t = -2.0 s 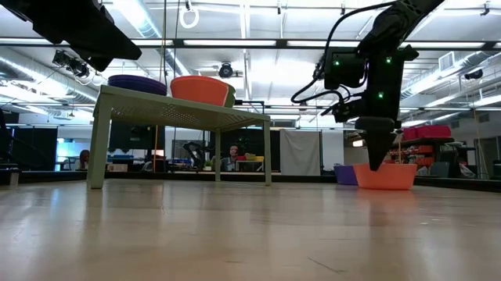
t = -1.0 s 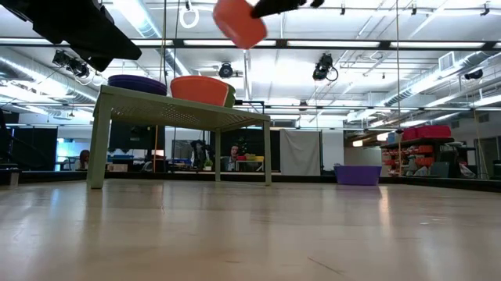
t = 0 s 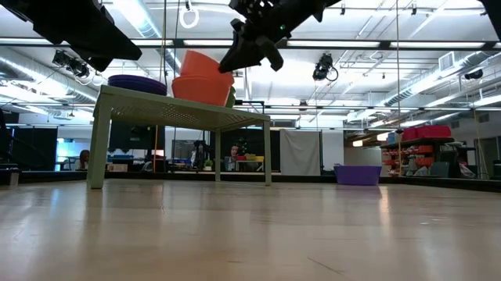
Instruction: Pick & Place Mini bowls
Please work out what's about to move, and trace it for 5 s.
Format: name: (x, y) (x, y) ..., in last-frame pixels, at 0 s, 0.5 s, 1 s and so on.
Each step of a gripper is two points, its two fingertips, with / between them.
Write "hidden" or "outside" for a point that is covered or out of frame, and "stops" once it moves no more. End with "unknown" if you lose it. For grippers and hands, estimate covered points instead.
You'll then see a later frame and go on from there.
orange mini bowl: (205, 69) (203, 79) (202, 85) stops
purple mini bowl: (358, 175) (358, 175) (358, 175) (358, 175) (358, 175) (357, 175) (354, 175) (352, 174) (330, 167) (291, 130) (254, 80)
robot's left gripper: (139, 55)/(138, 54) (139, 55)/(138, 54) (138, 56)/(137, 54) (138, 56)/(137, 54) (140, 56)/(139, 54) (139, 56)/(138, 54) (139, 56)/(138, 54) (139, 56)/(138, 54) (153, 14)/(152, 12) (197, 22)/(194, 17) (231, 51)/(210, 25)
robot's right gripper: (219, 69)/(218, 68) (220, 68)/(217, 64) (284, 61)/(278, 60) (329, 137)/(330, 136) (338, 158)/(344, 156) (339, 167)/(344, 165) (343, 169)/(346, 169) (346, 170)/(346, 170) (383, 166)/(382, 167) (323, 101)/(322, 101) (319, 63)/(318, 63)

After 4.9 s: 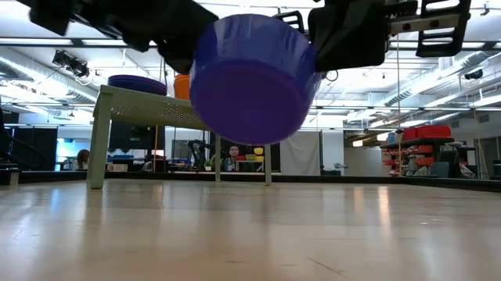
purple mini bowl: (254, 79) (251, 84) (248, 88) (242, 92) (214, 60) (173, 10) (135, 22) (131, 57) (136, 77) (137, 83) (137, 85)
robot's left gripper: (230, 46)/(215, 24) (222, 47)/(202, 22) (224, 63)/(207, 47) (203, 54)/(201, 53) (187, 38)/(187, 38) outside (137, 2)/(137, 2) (143, 40)/(143, 40) (148, 68)/(149, 67) (151, 75)/(153, 75) (142, 48)/(147, 41)
robot's right gripper: (317, 64)/(317, 64) (319, 69)/(318, 69) (319, 72)/(318, 72) (311, 63)/(307, 63) (311, 4)/(285, 11) (374, 49)/(343, 57) (339, 60)/(320, 64) (334, 53)/(316, 57) (335, 54)/(317, 58) stops

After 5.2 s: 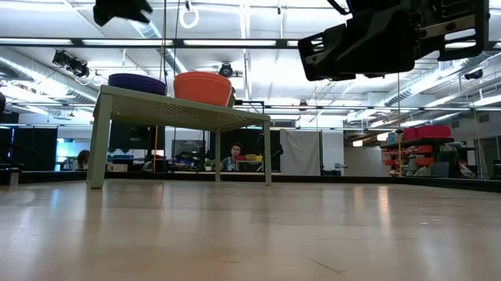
robot's left gripper: (146, 26)/(149, 17) outside outside (100, 27)/(100, 27) (104, 48)/(102, 47) stops
robot's right gripper: (338, 64)/(320, 67) (335, 60)/(318, 63) (333, 59)/(316, 63) (314, 60)/(300, 63) (310, 60)/(297, 64) (352, 14)/(350, 15) (392, 18)/(392, 18) (384, 42)/(384, 42) (402, 44)/(399, 46) (403, 55)/(401, 57) (400, 64)/(399, 65)

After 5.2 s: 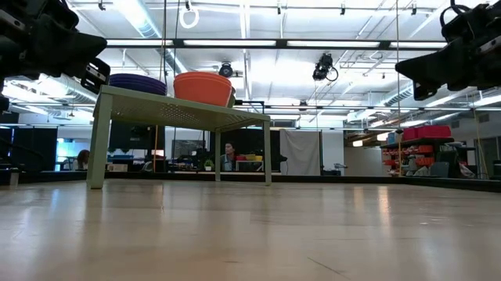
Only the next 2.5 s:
robot's left gripper: (104, 46)/(103, 45) (104, 46)/(103, 45) (104, 46)/(103, 45) (117, 58)/(117, 58) stops

